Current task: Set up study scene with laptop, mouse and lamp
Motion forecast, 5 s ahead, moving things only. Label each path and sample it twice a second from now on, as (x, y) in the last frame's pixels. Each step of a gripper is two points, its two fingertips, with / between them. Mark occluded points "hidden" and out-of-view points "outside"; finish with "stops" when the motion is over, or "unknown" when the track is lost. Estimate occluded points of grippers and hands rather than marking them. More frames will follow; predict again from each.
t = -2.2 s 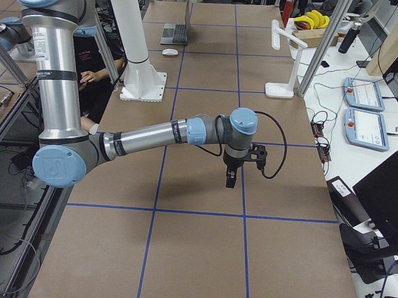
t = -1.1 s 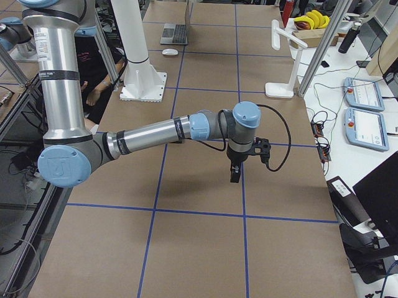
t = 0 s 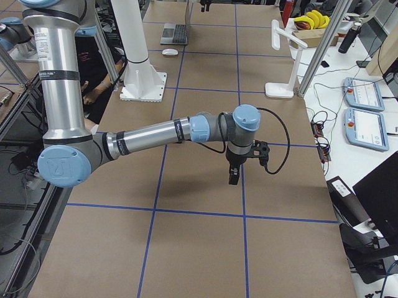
robot's left gripper: (207, 11)/(203, 12) (202, 20)/(195, 20) (198, 20)/(190, 20) (196, 19)/(187, 18) (194, 19)/(184, 18) (192, 20)/(182, 19) stops

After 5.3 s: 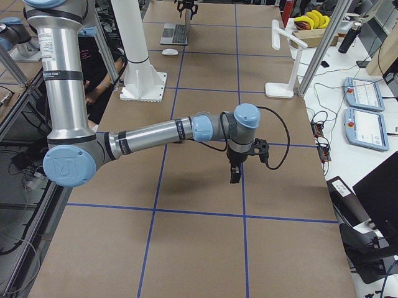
grey laptop: (176, 32) (176, 32) (176, 32) (176, 32) (176, 32) (175, 32) (175, 32) (177, 33) (182, 33) (189, 32) (199, 34)
robot's left gripper: (190, 20)/(180, 18) (188, 19)/(181, 17) (188, 18)/(182, 17) (189, 18)/(183, 17) (188, 18)/(184, 18) (187, 17)/(186, 17) (188, 15)/(187, 15) (190, 14)/(189, 14) (192, 13)/(191, 13) (199, 9)/(198, 10) (212, 9)/(211, 9)

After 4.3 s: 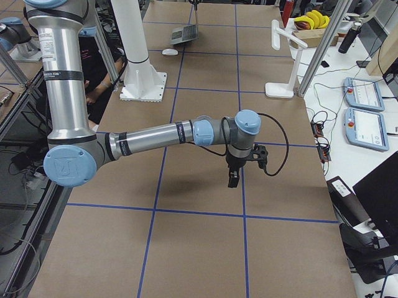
grey laptop: (185, 32) (196, 32) (206, 37) (217, 43) (225, 48) (226, 52) (227, 56) (229, 60) (230, 61) stops
robot's left gripper: (196, 11)/(195, 11) (208, 9)/(207, 9) (221, 11)/(220, 11) (231, 17)/(231, 17) (235, 24)/(234, 24) (237, 34)/(236, 34) (239, 35)/(238, 35) (242, 36)/(241, 37) (244, 38)/(243, 39) (244, 39)/(244, 40) (247, 41)/(246, 42)

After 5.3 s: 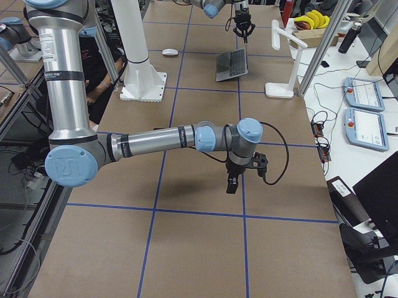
robot's left gripper: (246, 44)/(245, 44) (245, 45)/(244, 45) (246, 45)/(243, 45) (246, 45)/(242, 45) (247, 39)/(238, 41) (242, 22)/(231, 26) (229, 13)/(221, 17) (220, 12)/(217, 17) (214, 18)/(213, 23) (208, 23)/(208, 27) (199, 25)/(199, 30)
robot's right gripper: (229, 174)/(229, 192) (229, 174)/(229, 192) (229, 174)/(229, 192) (229, 174)/(229, 192) (231, 169)/(232, 187) (225, 146)/(228, 164) (200, 123)/(202, 141) (186, 114)/(185, 129) (176, 121)/(176, 135) (173, 123)/(172, 138) (172, 123)/(173, 136)

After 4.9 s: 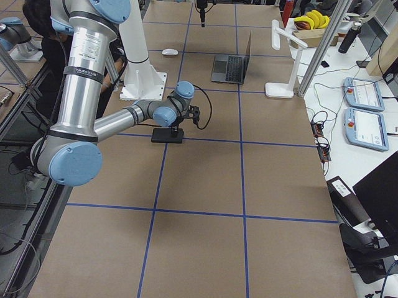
black mouse pad: (167, 135) (167, 135) (167, 135) (167, 135) (167, 135) (167, 135) (167, 135) (172, 132) (180, 129) (188, 124) (206, 105)
robot's left gripper: (201, 24)/(201, 28) (192, 31)/(192, 36) (187, 34)/(187, 40) (185, 36)/(185, 41) stops
robot's right gripper: (172, 123)/(172, 137) (172, 123)/(173, 136) (172, 126)/(172, 139) (173, 129)/(174, 141) (173, 132)/(173, 143) (172, 135)/(172, 143) (172, 136)/(172, 142) (172, 138)/(172, 140) (176, 135)/(176, 135) (192, 118)/(192, 118) (211, 96)/(211, 96)

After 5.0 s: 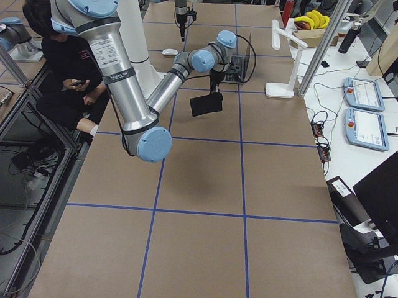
black mouse pad: (206, 104) (220, 95) (233, 86) (239, 85) (238, 90) (237, 97) (235, 104) (234, 110) stops
robot's left gripper: (183, 35)/(183, 41) (177, 39)/(176, 46) (173, 43)/(172, 50) (172, 45)/(171, 52) (173, 46)/(171, 53) (173, 47)/(171, 54) (173, 48)/(171, 55) stops
robot's right gripper: (211, 96)/(211, 96) (229, 85)/(229, 85) (242, 75)/(243, 75) (244, 72)/(244, 72) (244, 72)/(244, 74) (243, 68)/(246, 76) stops

